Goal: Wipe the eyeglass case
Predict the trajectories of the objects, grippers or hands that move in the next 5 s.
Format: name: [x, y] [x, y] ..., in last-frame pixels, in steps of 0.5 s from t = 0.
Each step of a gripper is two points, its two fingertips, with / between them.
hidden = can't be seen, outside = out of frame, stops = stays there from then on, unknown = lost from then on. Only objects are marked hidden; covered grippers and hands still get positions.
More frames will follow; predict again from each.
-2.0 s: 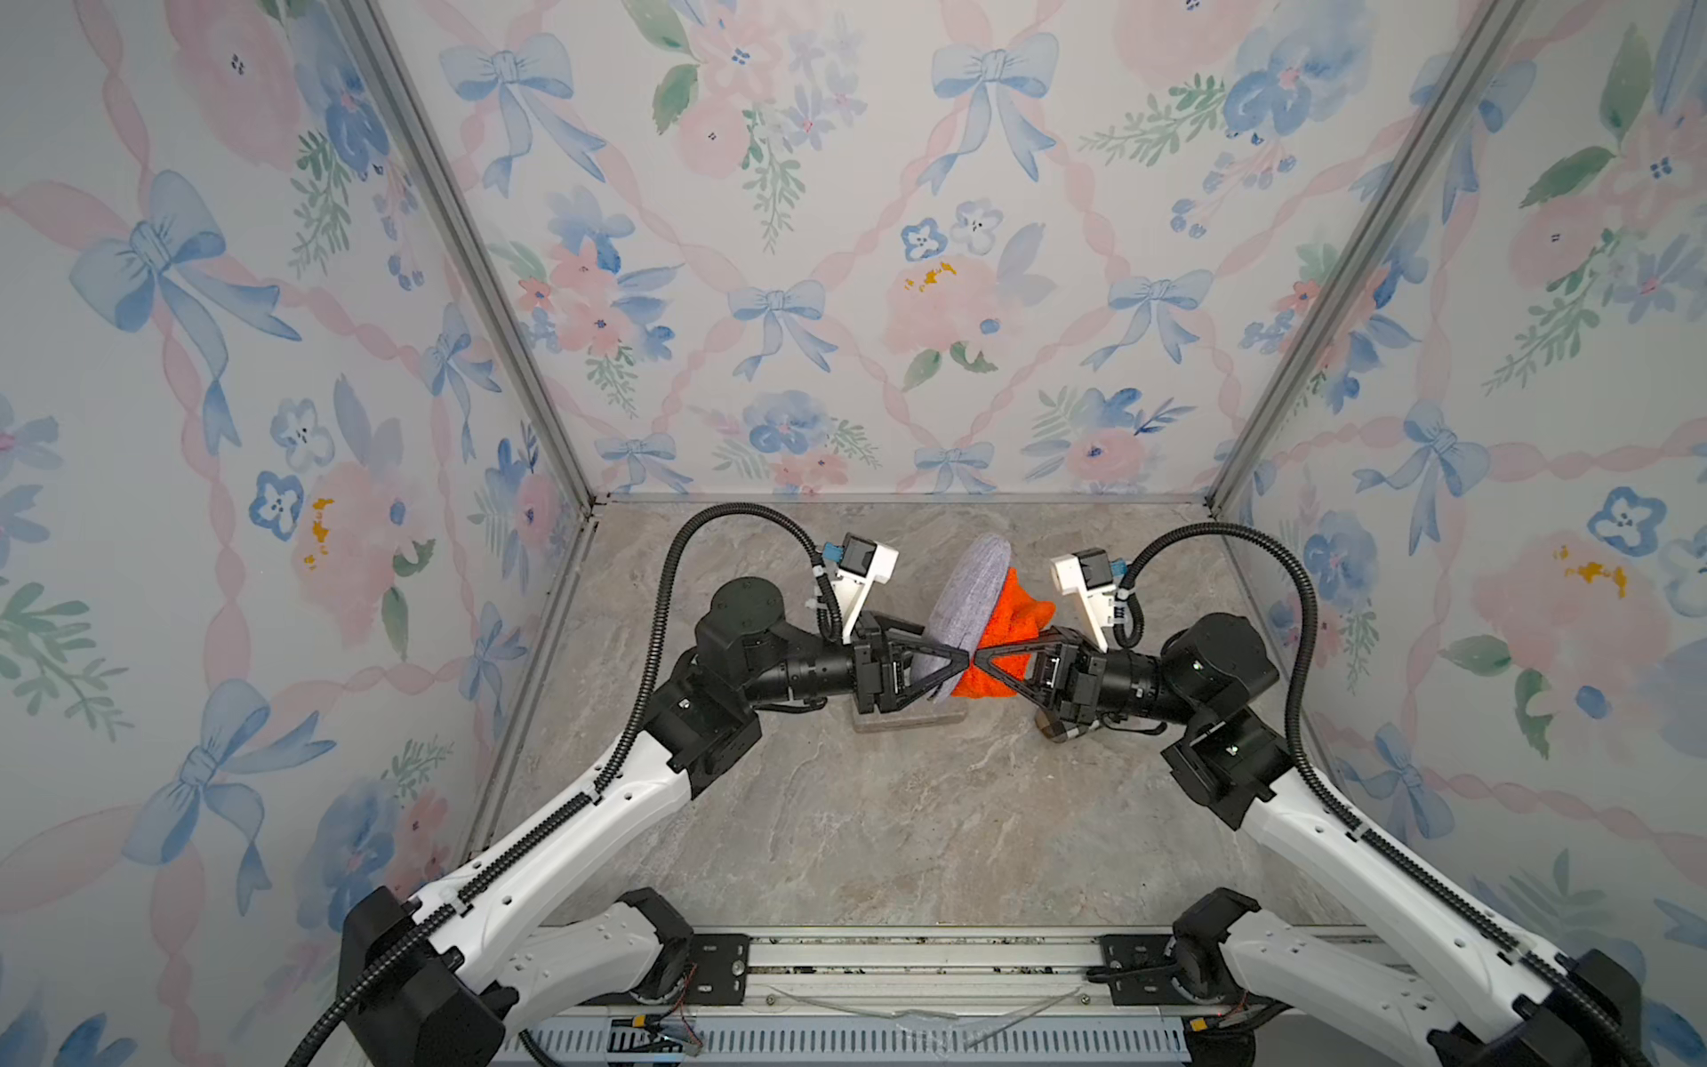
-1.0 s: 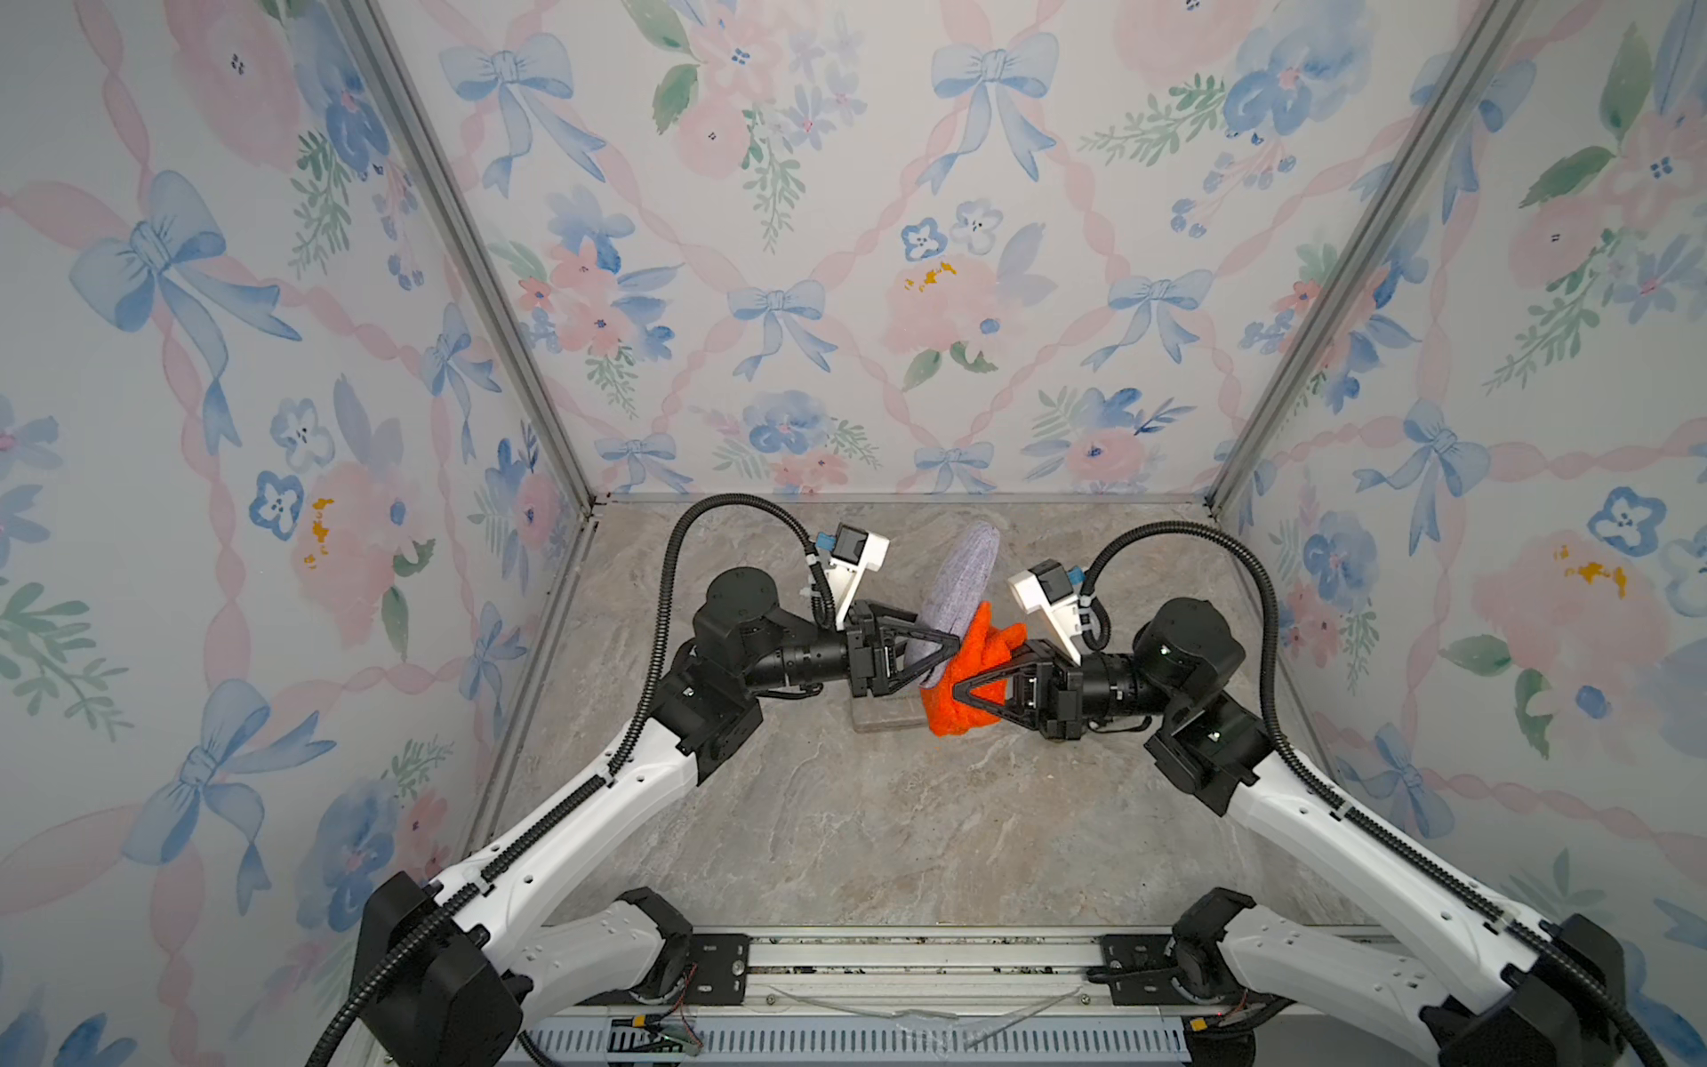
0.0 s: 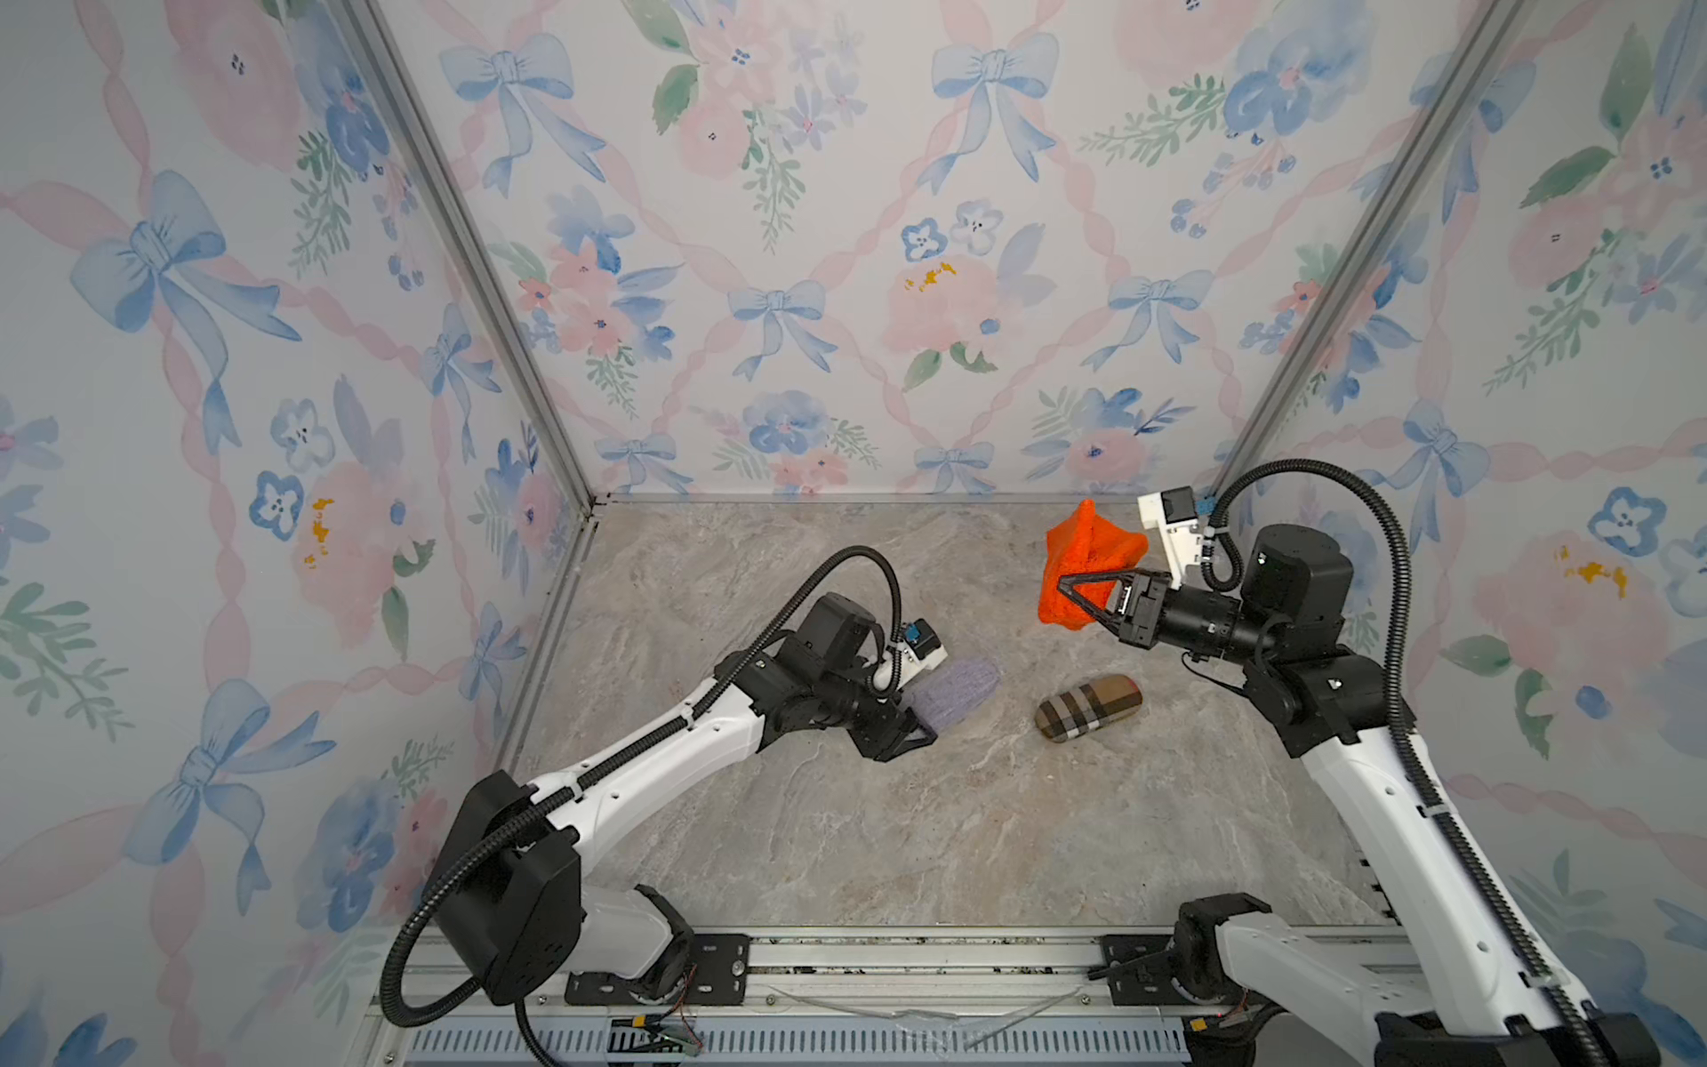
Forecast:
purple fabric eyeglass case: [942, 696] [944, 742] [946, 787] [944, 806] stops
orange cloth: [1088, 566] [1080, 584] [1073, 603] [1070, 614] [1067, 612] [1059, 595] [1048, 595] [1048, 592] [1054, 592] [1051, 622] [1018, 639]
robot's left gripper: [909, 706]/[932, 738] [922, 768]/[933, 811] [916, 792]/[924, 835] [912, 790]/[926, 855] [906, 744]/[927, 813] [868, 663]/[894, 721] [875, 665]/[898, 719] [876, 678]/[896, 729] [877, 695]/[891, 731] [894, 688]/[908, 732] [918, 686]/[935, 735]
robot's right gripper: [1062, 581]/[1064, 581] [1051, 608]/[1053, 609] [1043, 625]/[1045, 626] [1041, 625]/[1043, 626] [1047, 629]/[1050, 630] [1031, 606]/[1034, 607] [1020, 605]/[1023, 606] [1023, 600]/[1025, 602] [1027, 601]/[1030, 602] [1024, 630]/[1026, 631] [949, 686]/[951, 688]

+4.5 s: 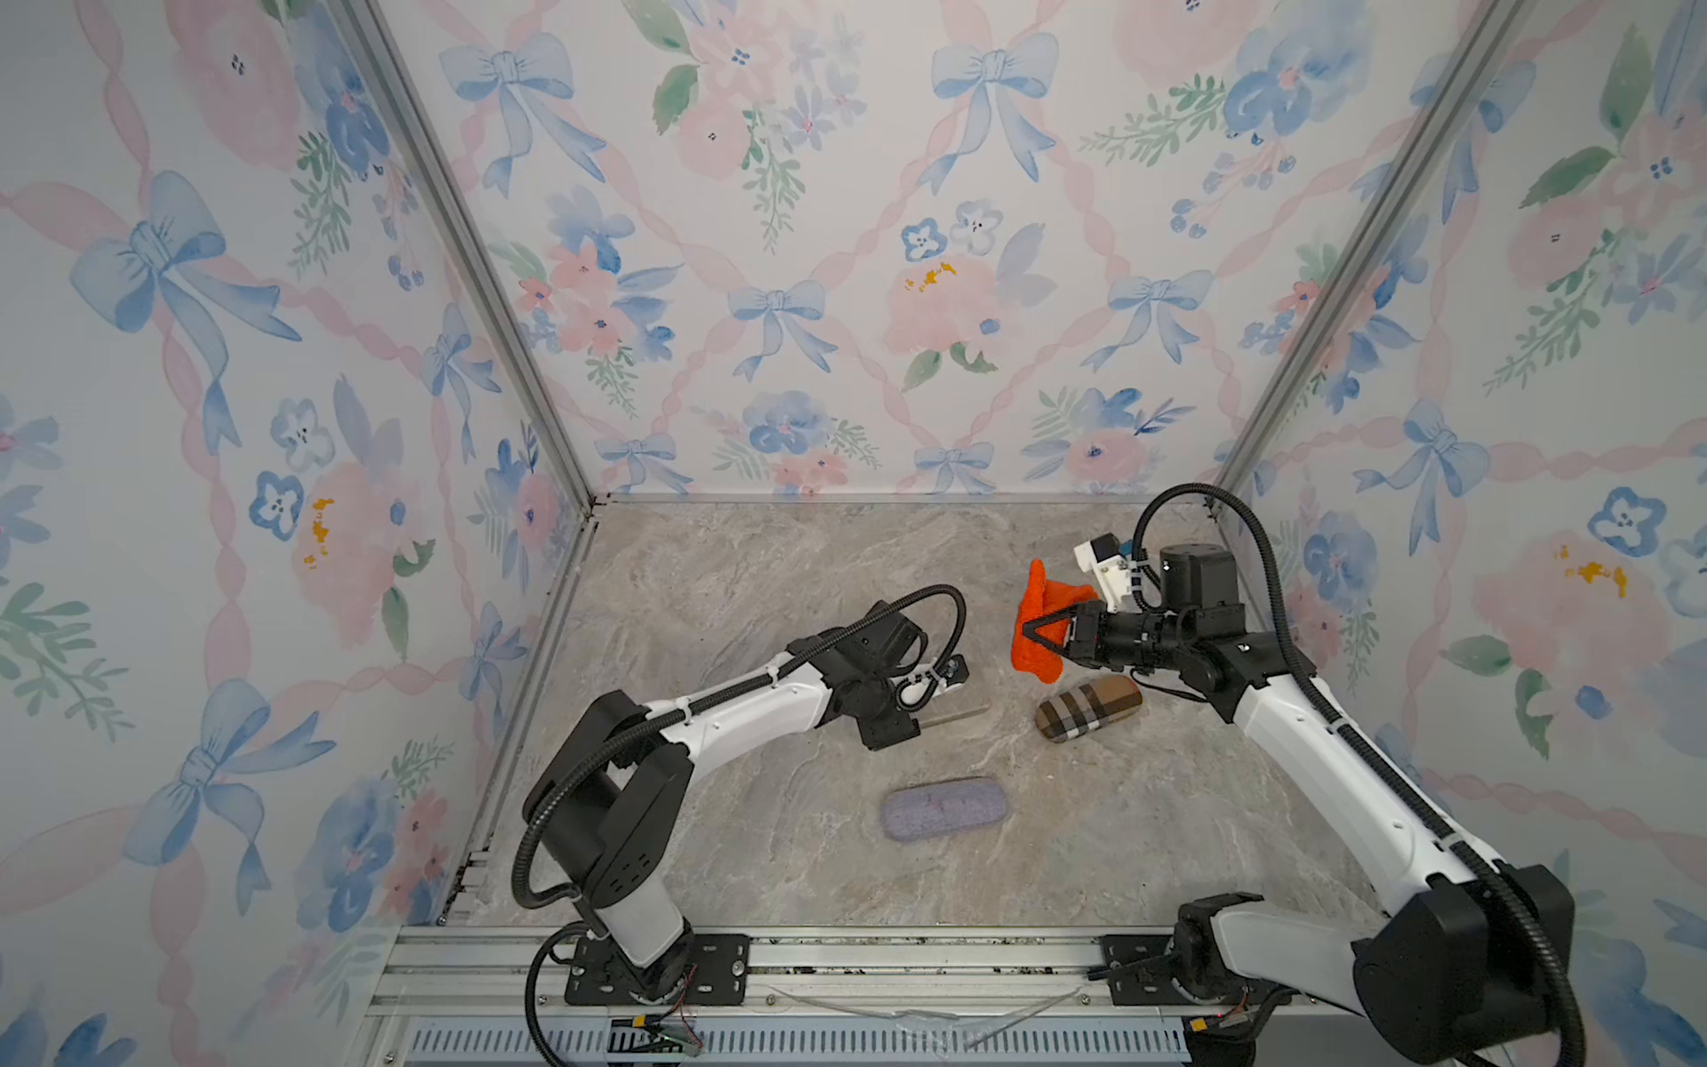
grey rectangular eyeglass case: [931, 704] [932, 699] [933, 694] [934, 689] [934, 683] [942, 676] [942, 679] [939, 693] [951, 678] [970, 666] [974, 674]
orange cloth: [1051, 622] [1018, 639] [985, 656] [965, 665] [965, 662] [968, 677] [985, 655] [992, 652] [1044, 595] [1015, 582] [995, 610]
robot's left gripper: [893, 688]/[908, 732] [918, 686]/[935, 735] [908, 682]/[930, 730] [907, 680]/[931, 728] [904, 681]/[928, 729] [914, 667]/[940, 714] [915, 668]/[941, 714] [912, 687]/[935, 735] [911, 666]/[935, 715] [929, 646]/[933, 690] [928, 652]/[926, 693]
robot's right gripper: [1024, 630]/[1026, 631] [949, 686]/[952, 688] [963, 668]/[965, 669] [952, 677]/[953, 679] [942, 684]/[943, 686] [949, 705]/[951, 706] [965, 681]/[968, 683] [953, 682]/[955, 685] [1039, 628]/[1041, 630] [996, 592]/[999, 593] [958, 631]/[961, 632]

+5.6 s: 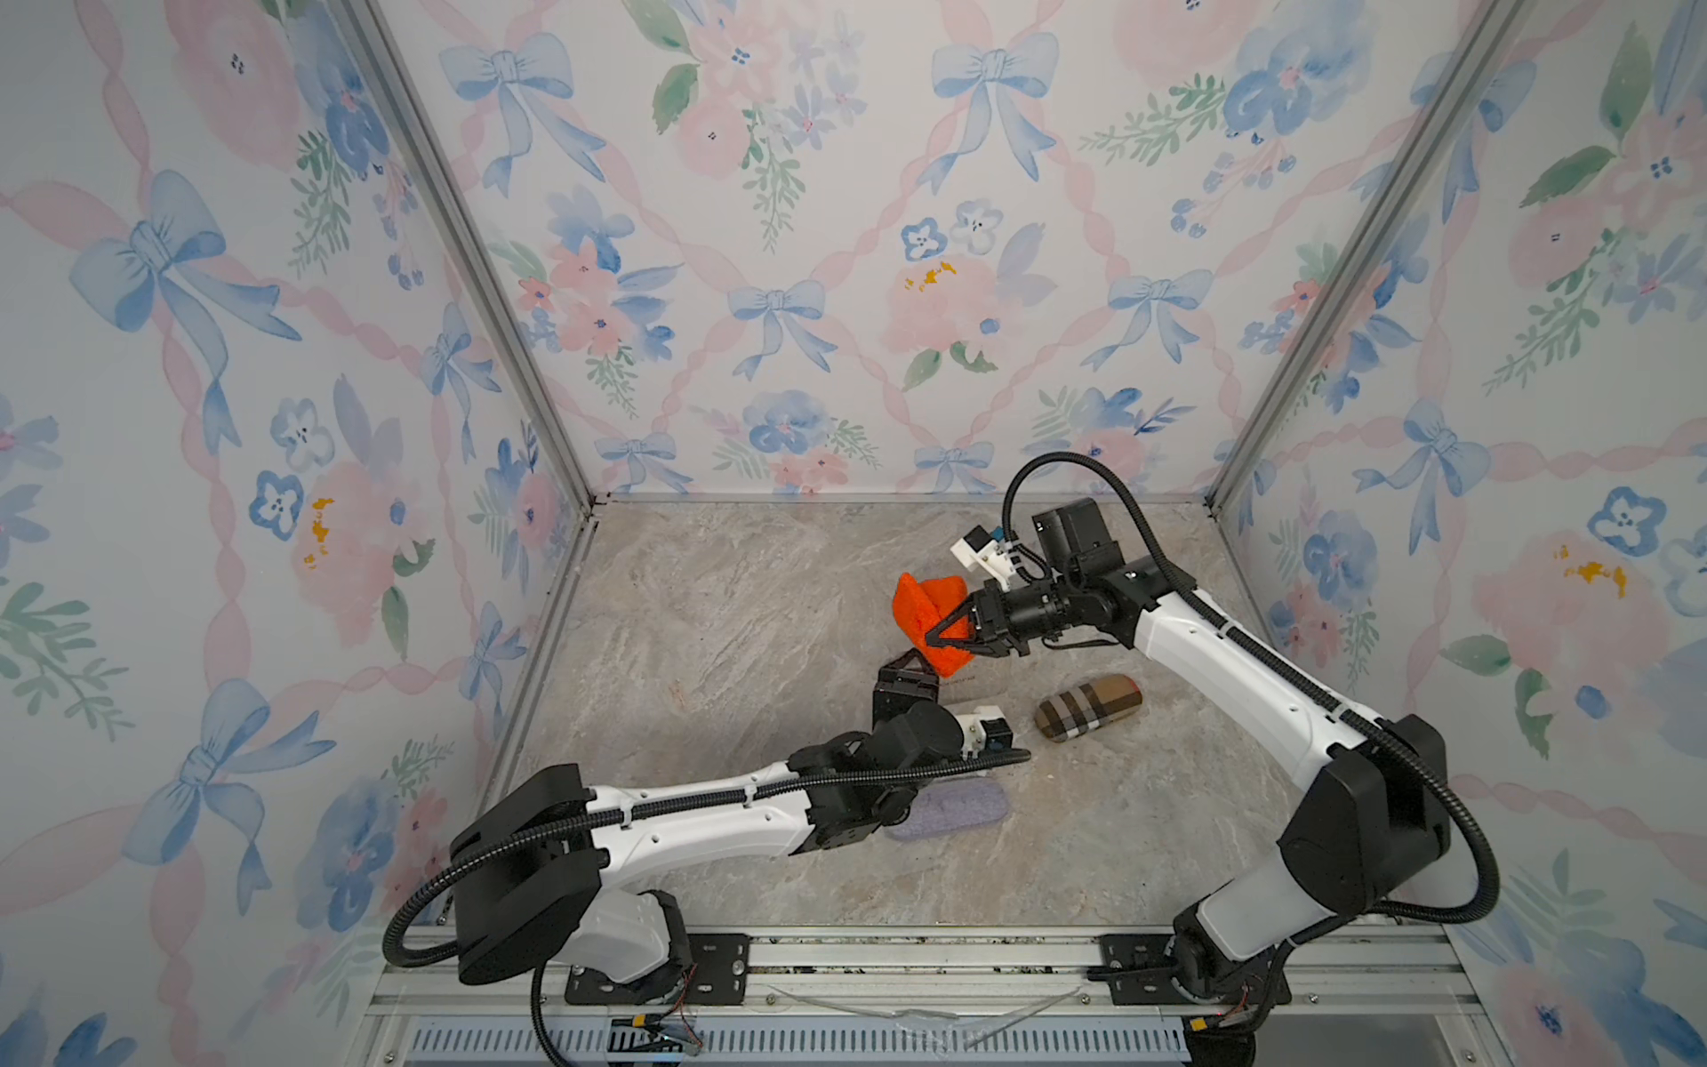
grey rectangular eyeglass case: [963, 678] [965, 680] [931, 643] [914, 623] [918, 652] [918, 660] [920, 663] [928, 654] [926, 678] stops
orange cloth: [934, 622] [942, 640] [1059, 632] [1046, 627] [979, 645] [979, 615] [989, 600] [1033, 616] [1022, 572] [976, 618] [1034, 608]
robot's left gripper: [919, 652]/[916, 693] [922, 658]/[919, 699] [896, 630]/[909, 673] [874, 631]/[917, 660] [899, 664]/[938, 687] [899, 688]/[937, 711] [899, 695]/[936, 717] [899, 671]/[934, 696] [892, 688]/[918, 732] [880, 685]/[910, 728] [878, 687]/[906, 732]
robot's right gripper: [930, 641]/[932, 642] [937, 662]/[939, 663] [1044, 641]/[1046, 643] [1035, 643]/[1038, 643] [954, 655]/[958, 652] [928, 673]/[932, 670] [957, 636]/[960, 633] [1014, 650]/[1017, 648] [1003, 604]/[1004, 604] [964, 655]/[965, 655] [1026, 627]/[1028, 627]

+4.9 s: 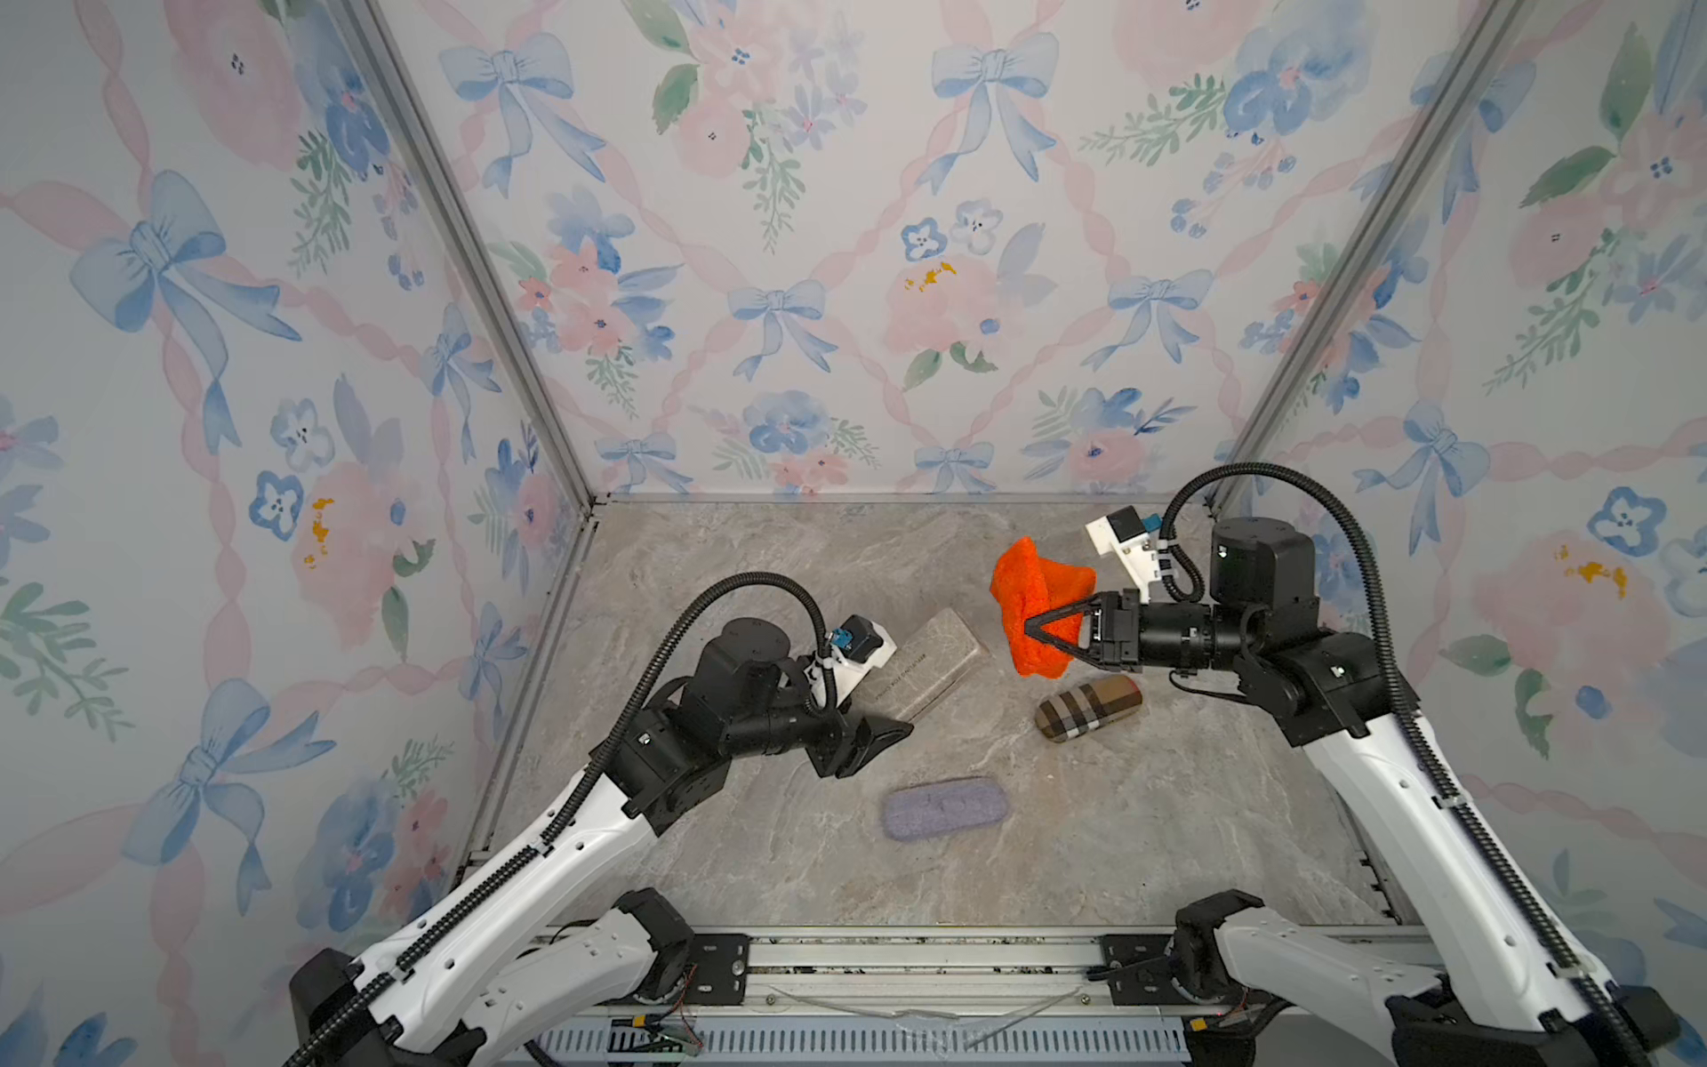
grey rectangular eyeglass case: [915, 672] [921, 680] [922, 687] [916, 693] [909, 692] [904, 696] [942, 608] [963, 590] stops
orange cloth: [1040, 606] [1010, 617] [987, 618] [970, 607] [975, 621] [957, 616] [1038, 635] [1027, 574] [1021, 558] [1023, 552] [990, 578]
robot's left gripper: [878, 681]/[907, 726] [883, 694]/[908, 741] [883, 700]/[908, 746] [872, 700]/[900, 745] [868, 697]/[896, 741] [860, 704]/[890, 745] [902, 622]/[935, 656] [932, 616]/[957, 637] [939, 602]/[961, 622] [934, 615]/[955, 636] [932, 615]/[952, 638]
robot's right gripper: [1026, 627]/[1028, 628] [996, 650]/[997, 651] [981, 645]/[982, 647] [963, 632]/[964, 633] [966, 640]/[967, 642] [953, 641]/[954, 643] [1022, 658]/[1023, 658] [1006, 606]/[1005, 603] [954, 637]/[953, 634] [980, 602]/[979, 598] [975, 583]/[975, 579]

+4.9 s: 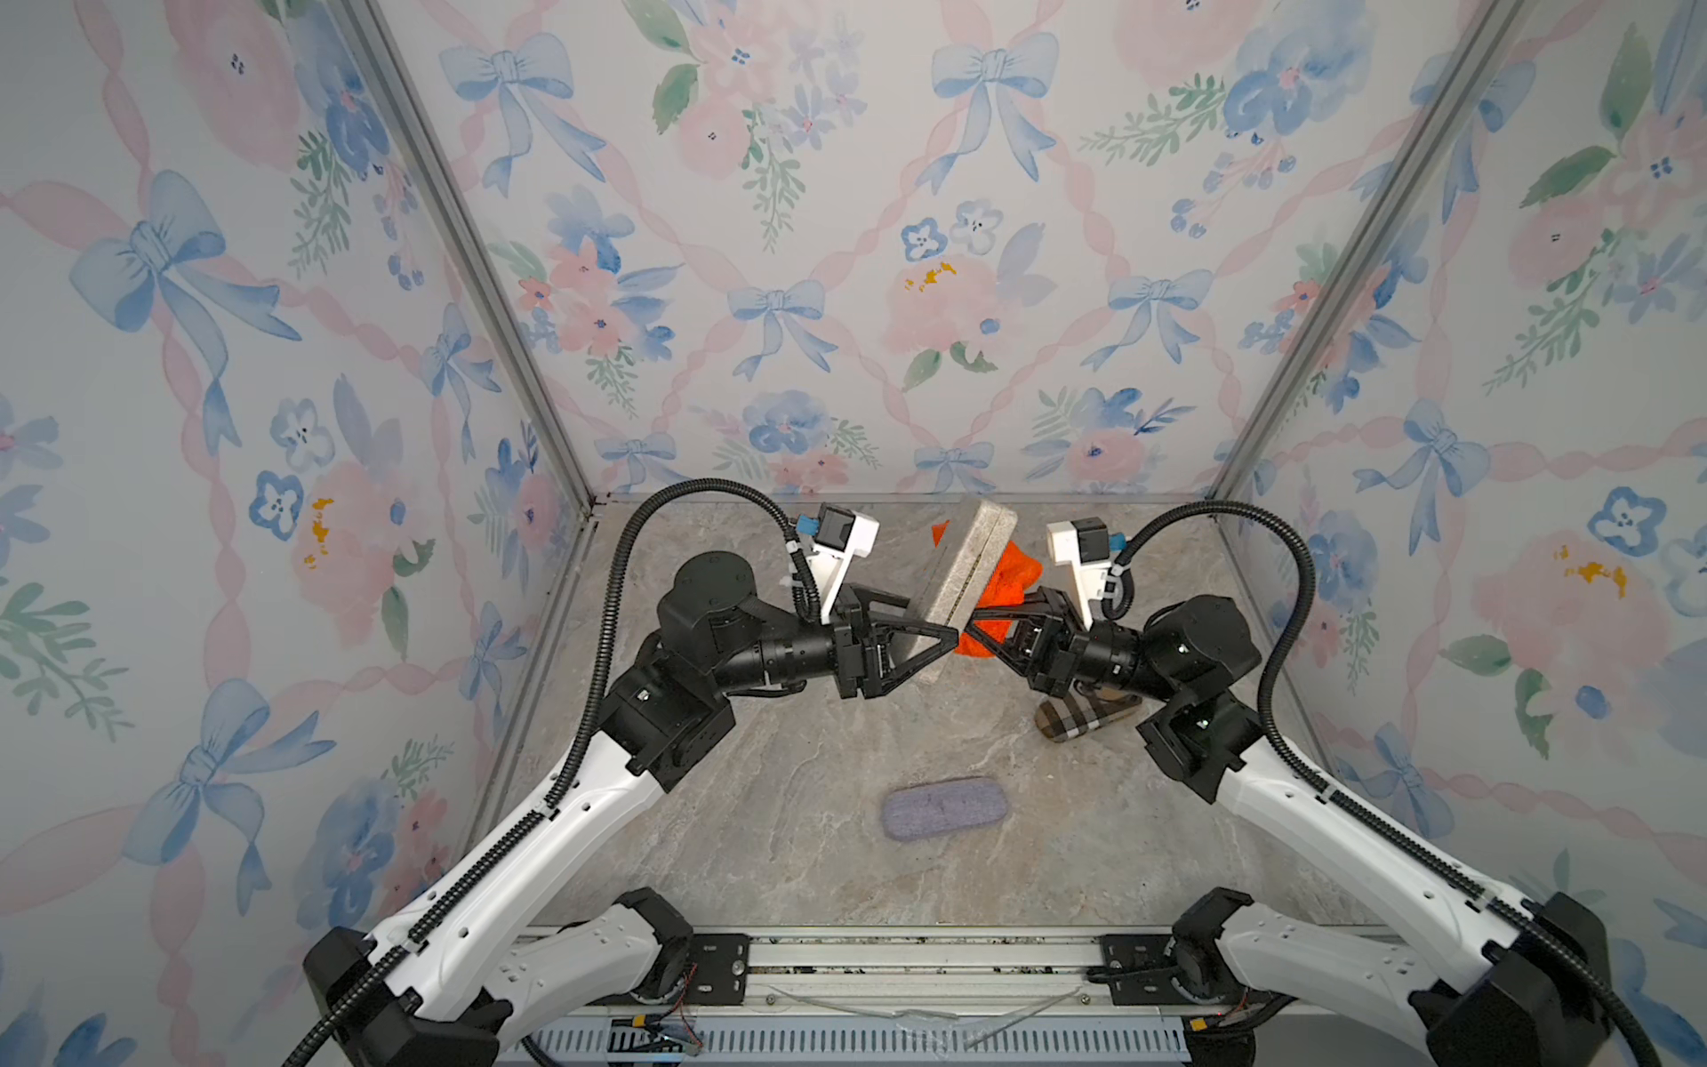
grey rectangular eyeglass case: [960, 587] [950, 576] [946, 575] [945, 567] [940, 564] [932, 594] [909, 624] [882, 663] [886, 694] [891, 701] [900, 710]
orange cloth: [987, 584] [1003, 552] [996, 566] [962, 621] [951, 618] [1025, 532] [1070, 557] [1062, 597] [1057, 611] [1059, 618] [1063, 625]
robot's left gripper: [934, 615]/[954, 638] [928, 608]/[949, 631] [921, 594]/[942, 617] [919, 593]/[940, 614] [923, 582]/[945, 601] [912, 618]/[932, 637] [891, 654]/[925, 660] [856, 691]/[900, 689] [855, 720]/[899, 715] [858, 723]/[904, 715] [867, 725]/[919, 717]
robot's right gripper: [959, 614]/[958, 611] [967, 584]/[966, 580] [934, 655]/[933, 650] [928, 661]/[927, 656] [926, 660]/[925, 655] [969, 570]/[969, 565] [1048, 577]/[1050, 576] [1025, 617]/[1028, 616] [1025, 631]/[1027, 630] [1028, 636]/[1031, 635] [1032, 643]/[1035, 643]

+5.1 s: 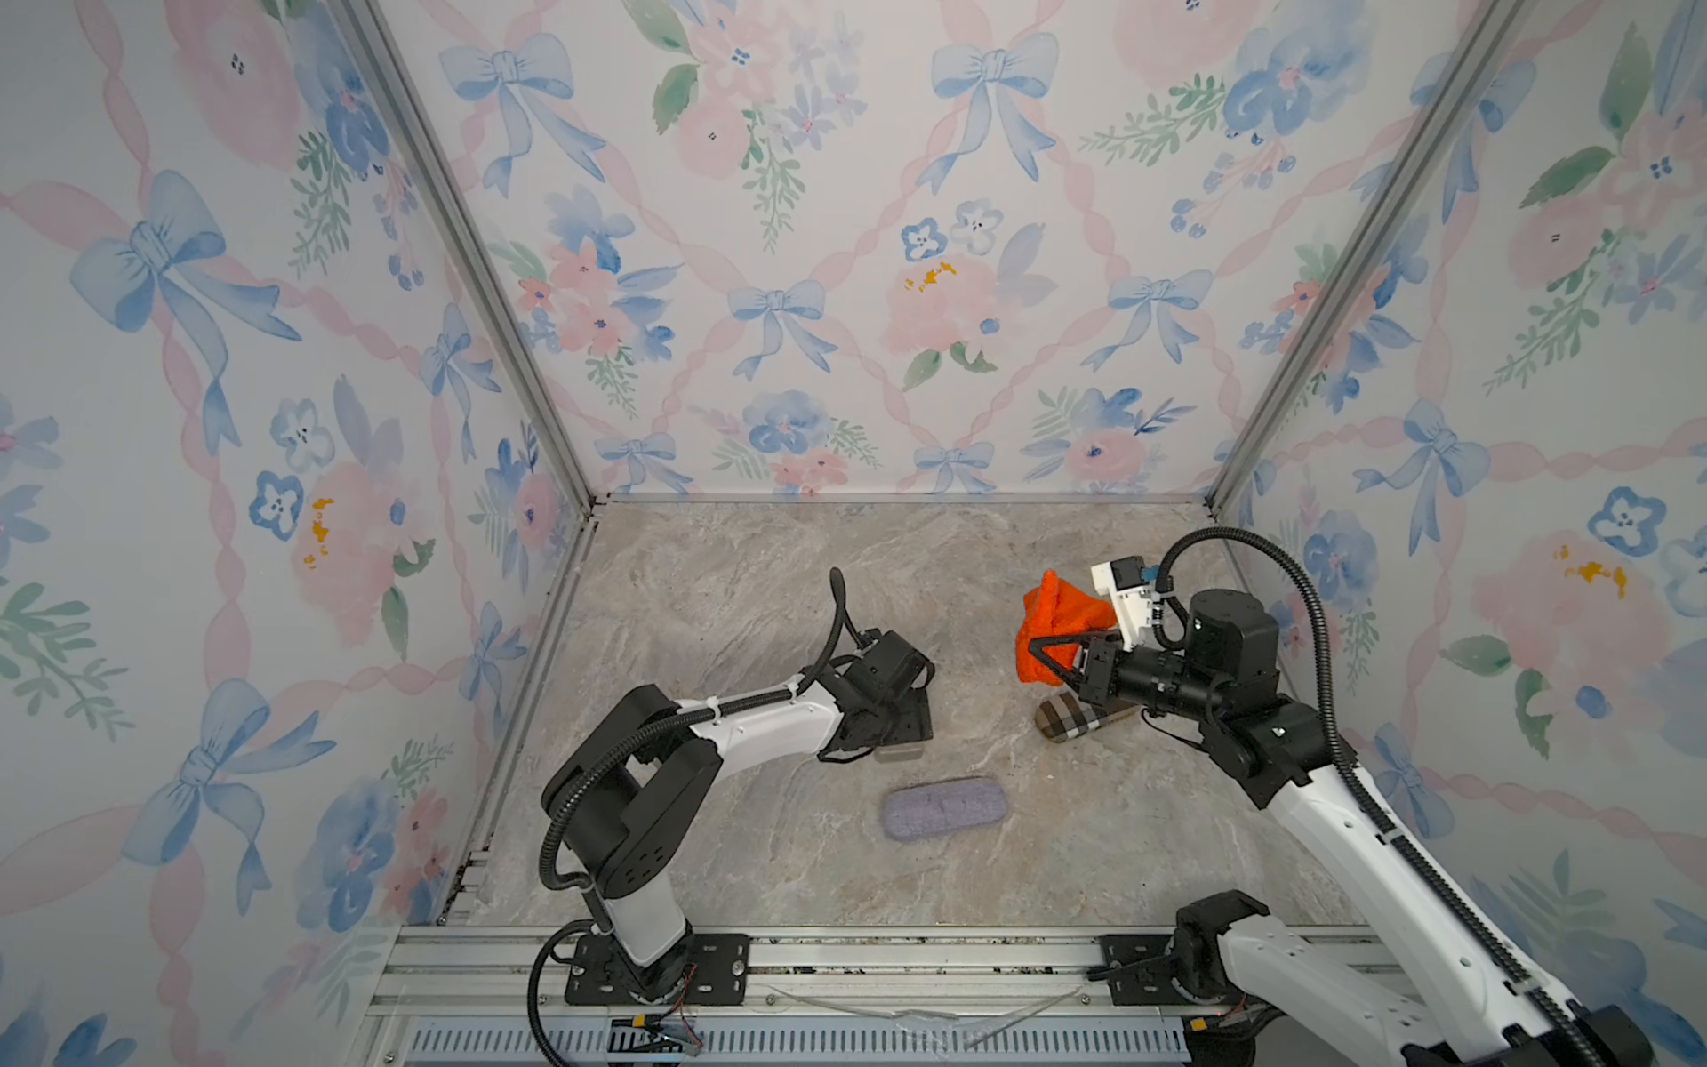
grey rectangular eyeglass case: [901, 712] [923, 710] [936, 702] [937, 702] [938, 702] [942, 691] [934, 690] [932, 699] [937, 712] [948, 707] [968, 672]
orange cloth: [1064, 627] [1067, 632] [1088, 627] [1092, 624] [1096, 621] [1099, 619] [1099, 620] [1100, 623] [1102, 627] [1100, 635] [1080, 635]
robot's left gripper: [871, 729]/[923, 721] [921, 727]/[971, 716] [930, 670]/[986, 683] [905, 662]/[917, 724] [919, 656]/[916, 716] [933, 647]/[928, 705] [919, 656]/[917, 709] [905, 687]/[908, 732] [905, 702]/[912, 743] [912, 695]/[923, 737] [922, 659]/[942, 705]
robot's right gripper: [1032, 644]/[1035, 643] [1037, 648]/[1040, 647] [1057, 643]/[1060, 643] [1066, 630]/[1069, 630] [1068, 631]/[1071, 631] [1067, 632]/[1070, 632] [1068, 632]/[1071, 633] [1068, 633]/[1071, 633] [1071, 638]/[1074, 639] [1071, 646]/[1075, 647] [1044, 650]/[1047, 650]

